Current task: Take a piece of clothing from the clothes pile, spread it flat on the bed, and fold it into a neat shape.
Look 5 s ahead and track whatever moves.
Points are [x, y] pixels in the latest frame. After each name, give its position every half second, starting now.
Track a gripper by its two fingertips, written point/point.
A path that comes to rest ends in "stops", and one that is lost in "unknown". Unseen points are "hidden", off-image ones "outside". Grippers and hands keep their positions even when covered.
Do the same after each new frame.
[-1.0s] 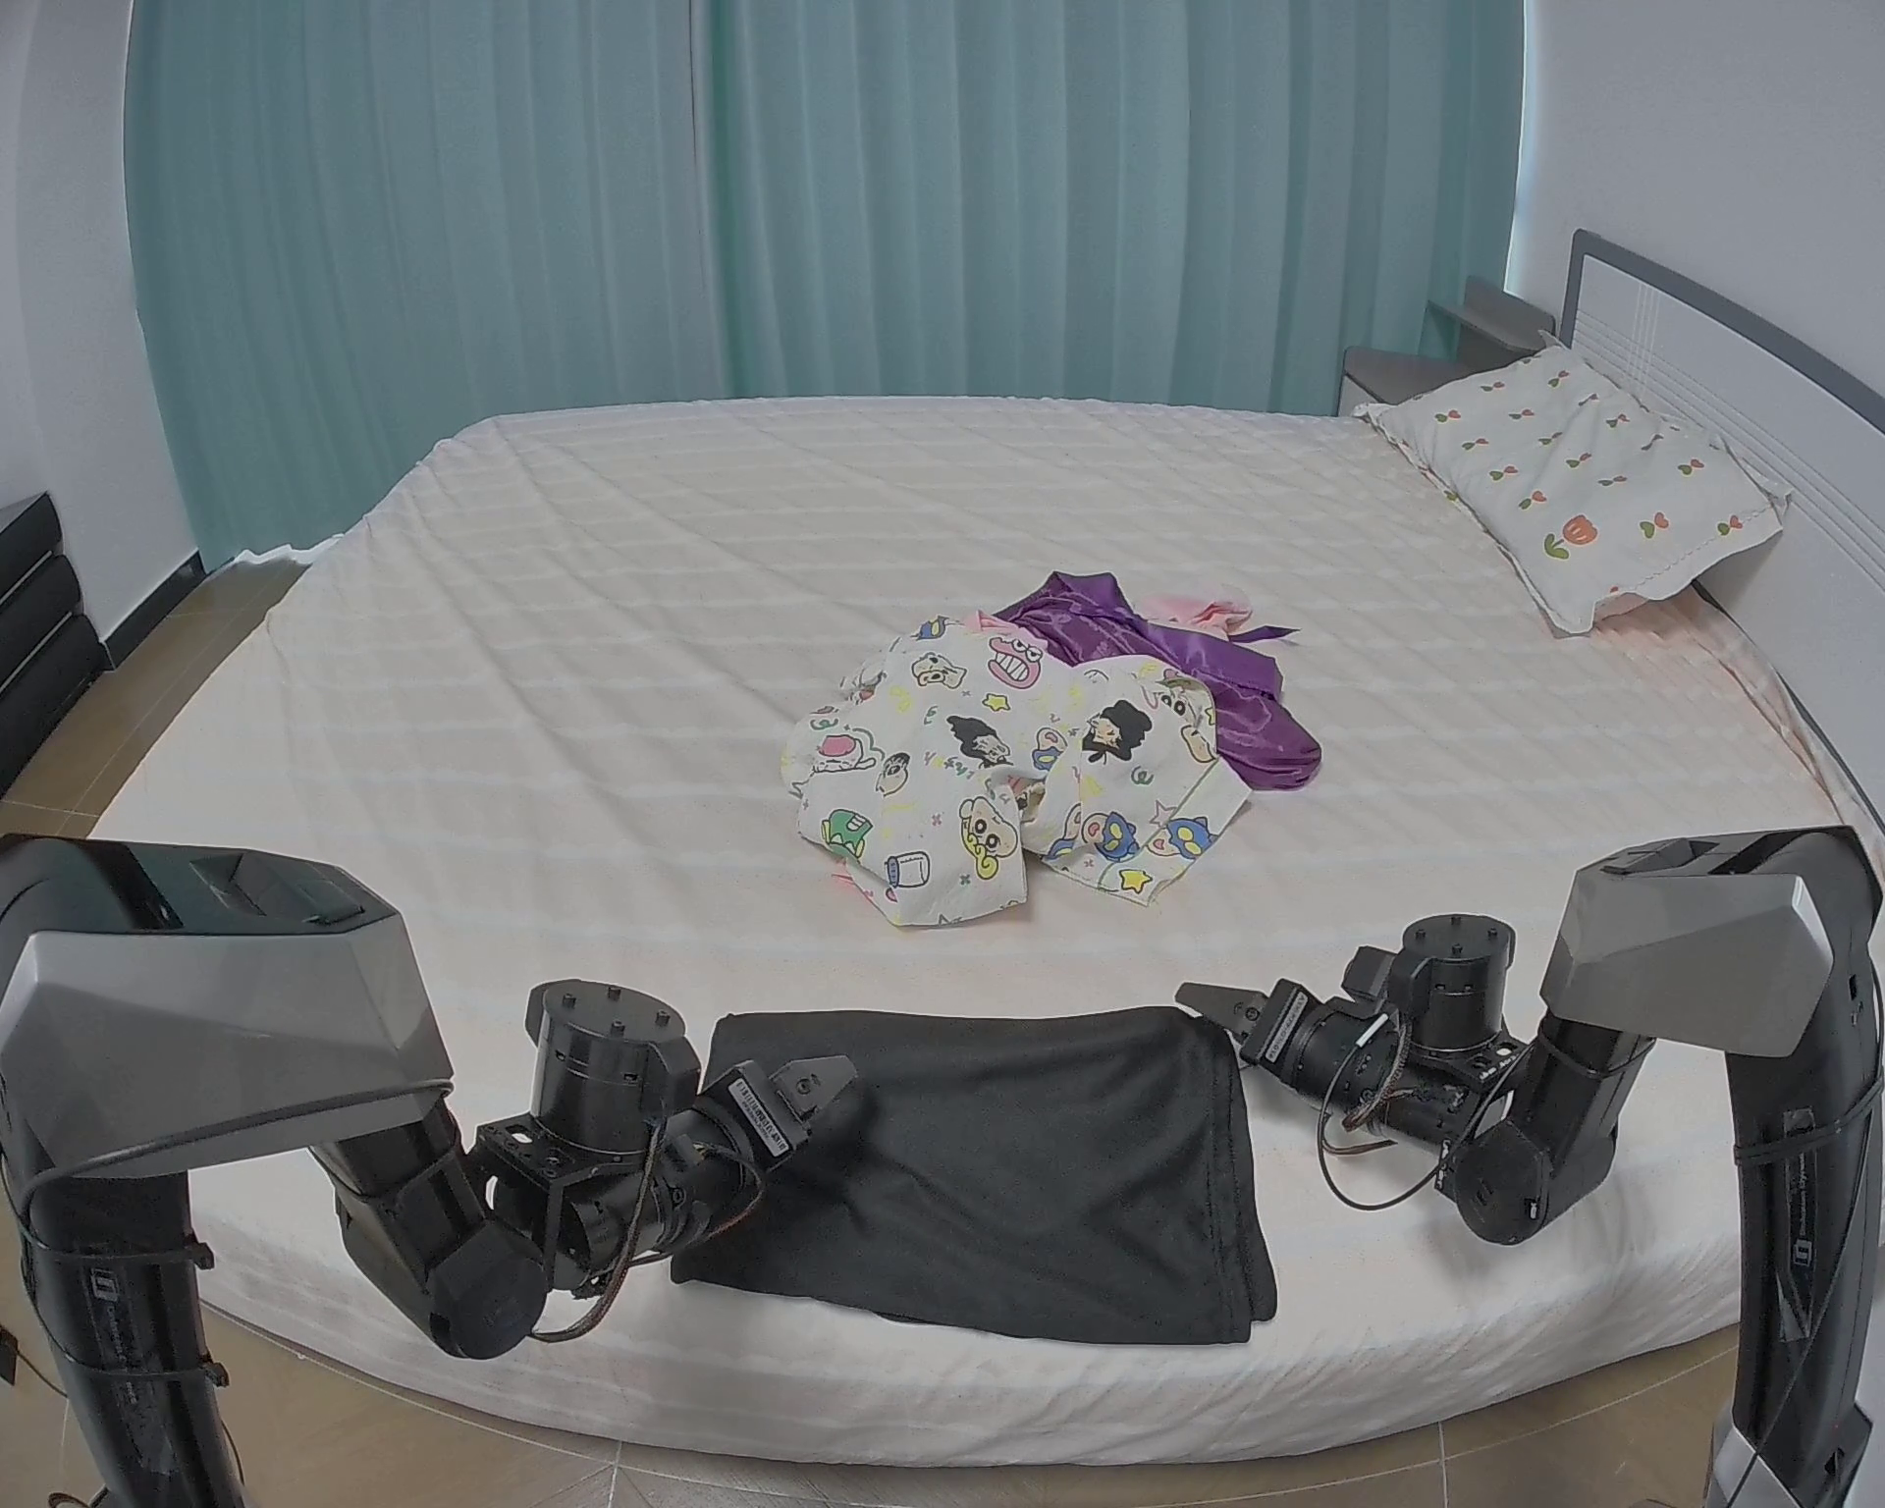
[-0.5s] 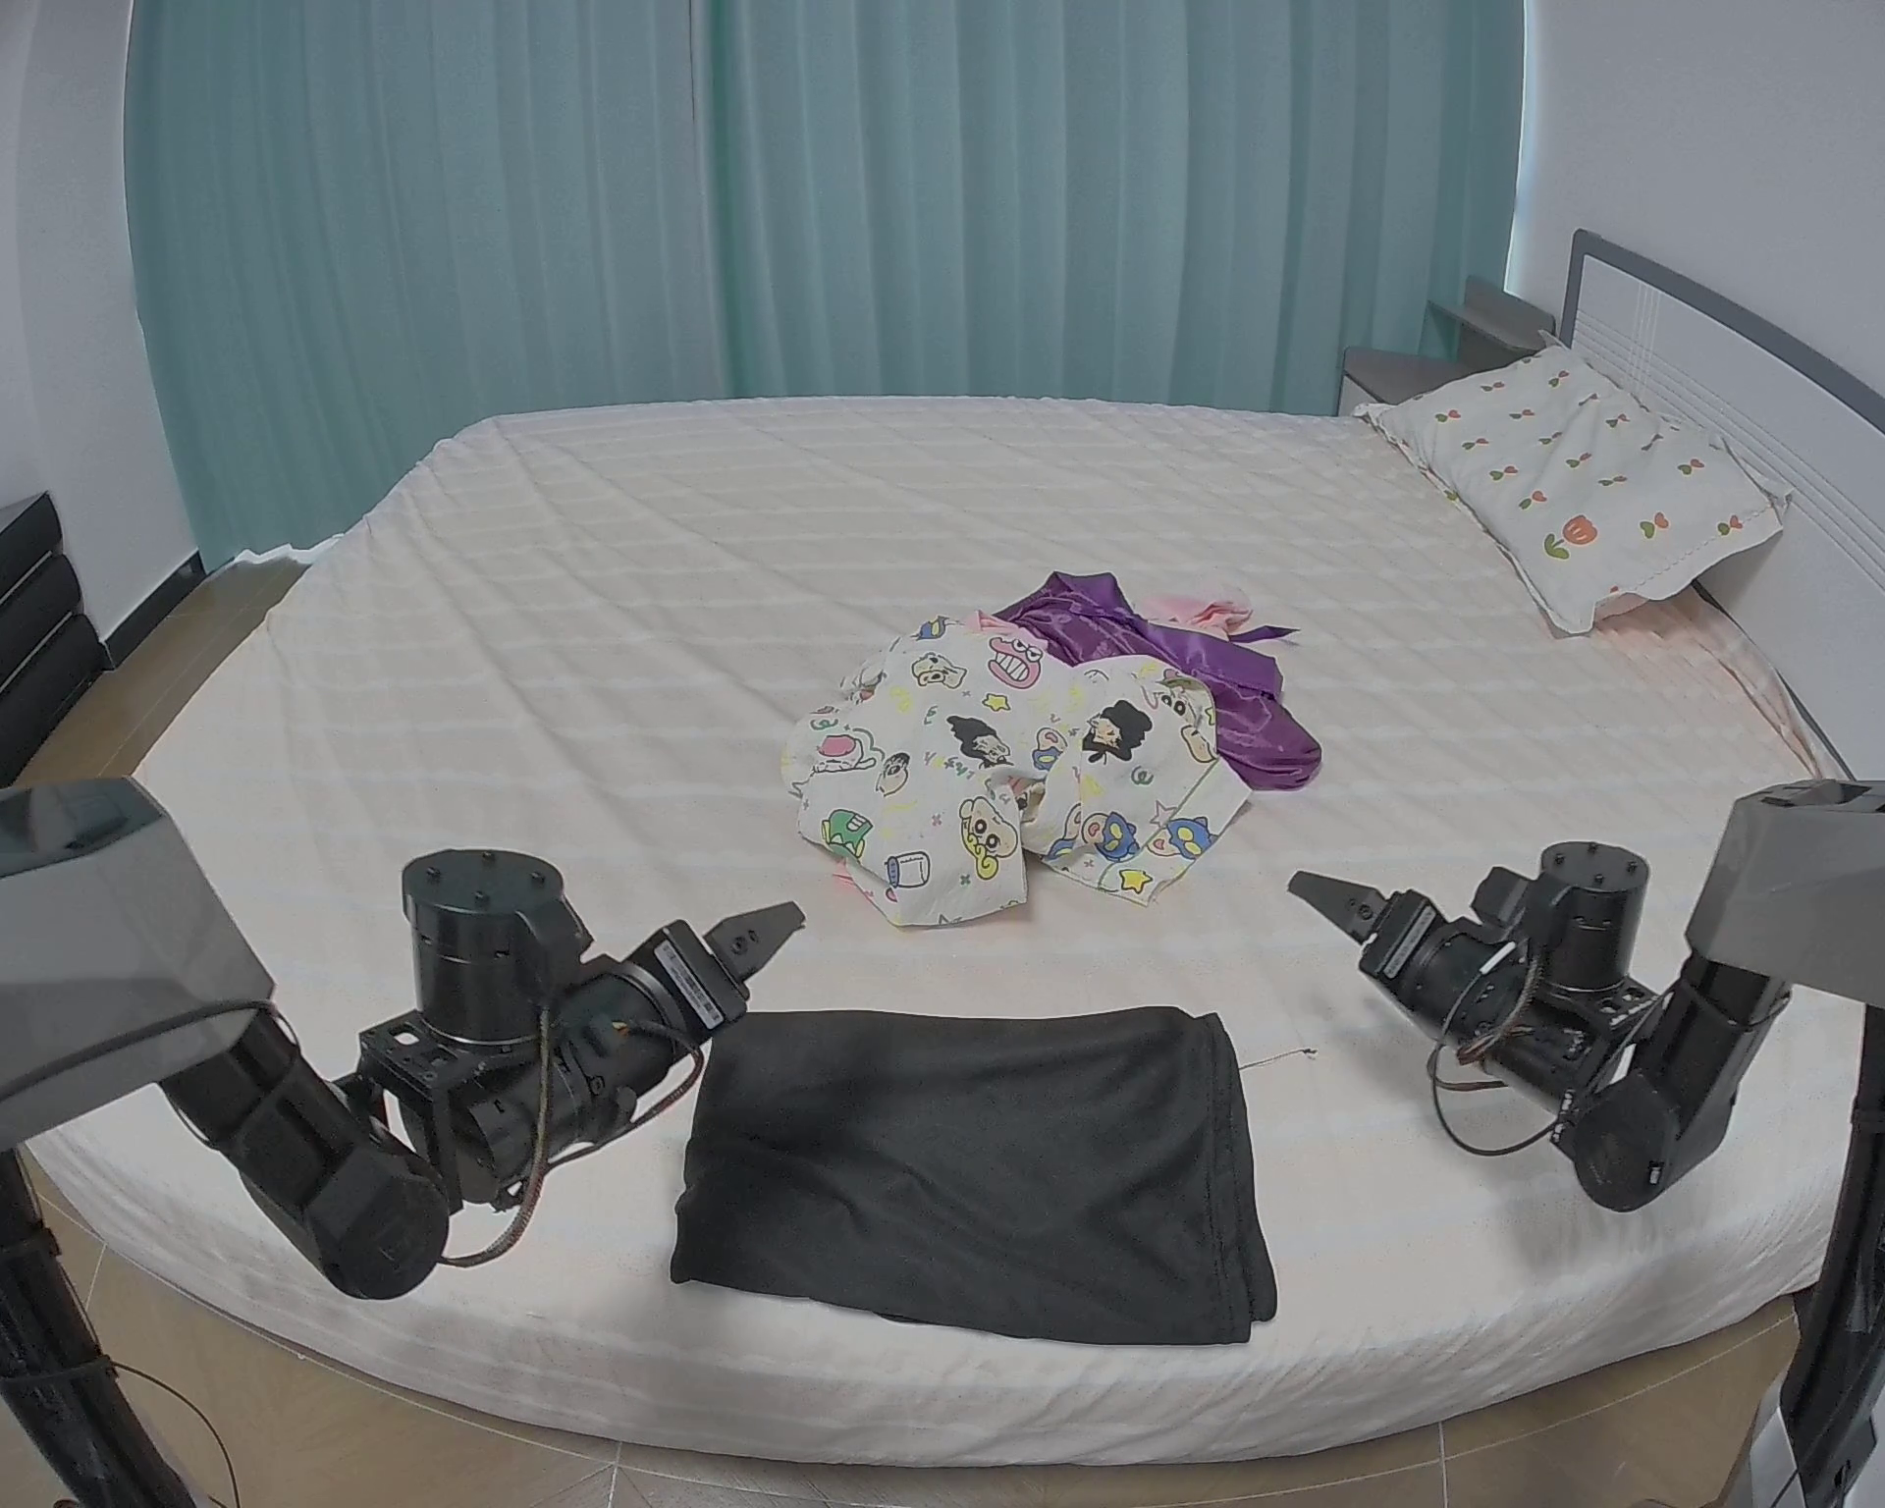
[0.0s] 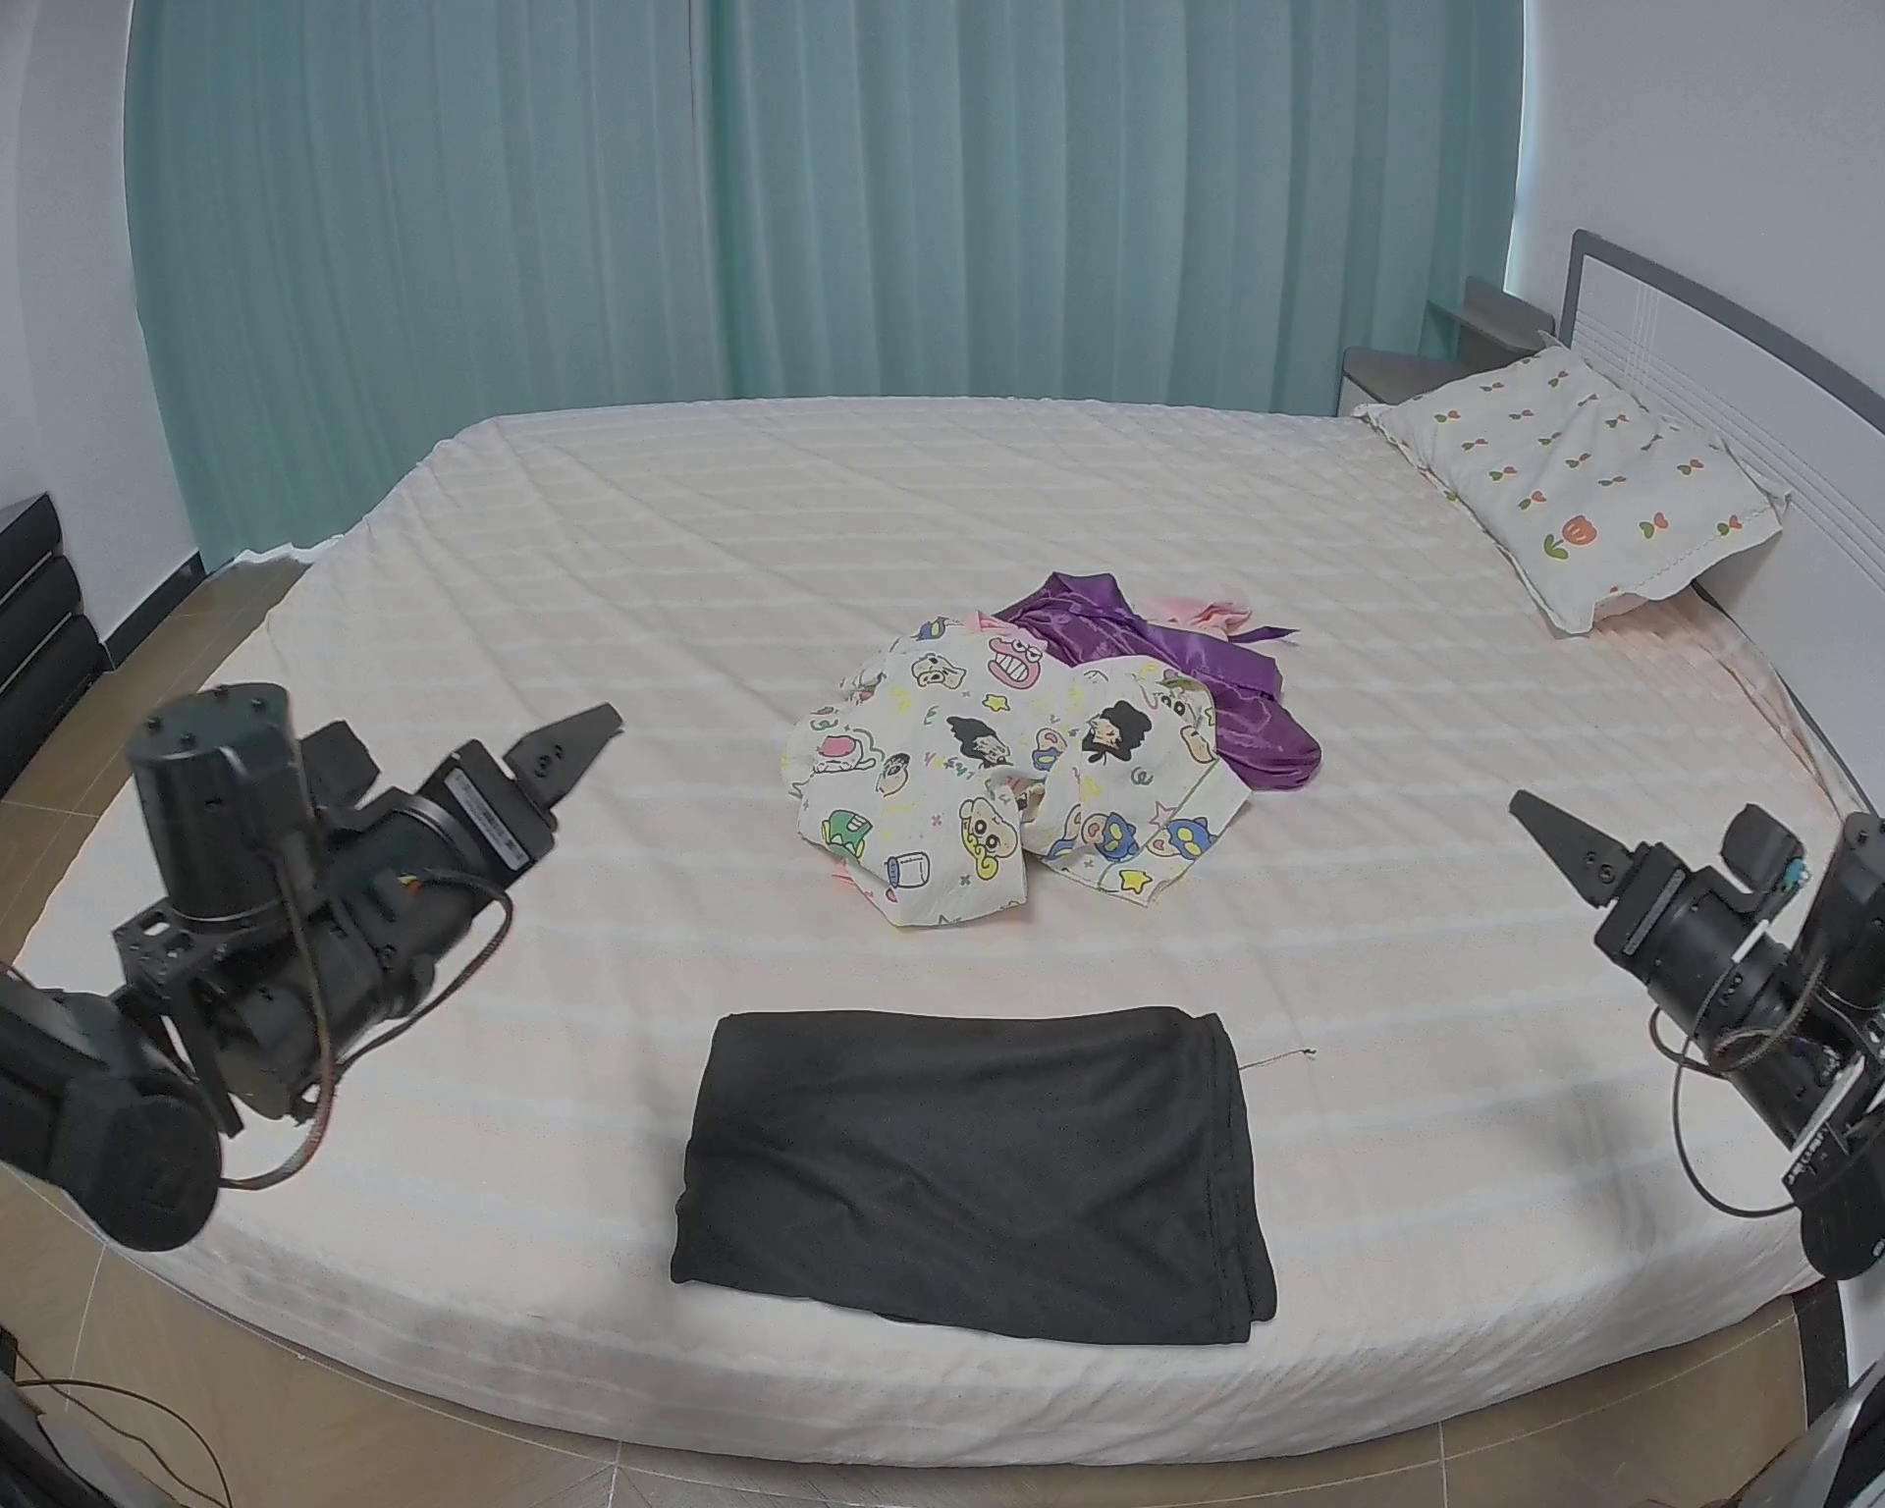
robot's left gripper: [498, 825]/[611, 721] [168, 834]/[274, 734] [11, 981]/[99, 904] outside/[14, 1108] outside/[89, 1232] [61, 1234]/[192, 1301] [15, 1227]/[142, 1267] [89, 1253]/[225, 1329] stops
robot's right gripper: [1523, 798]/[1592, 855] [1685, 908]/[1749, 920] [1711, 1241]/[1783, 1195] [1768, 1271]/[1847, 1207] [1738, 1318]/[1844, 1204] [1739, 1313]/[1836, 1216] [1735, 1317]/[1841, 1210] [1767, 1275]/[1869, 1204] [1803, 1242]/outside [1770, 1272]/[1879, 1192] [1763, 1282]/[1875, 1178]

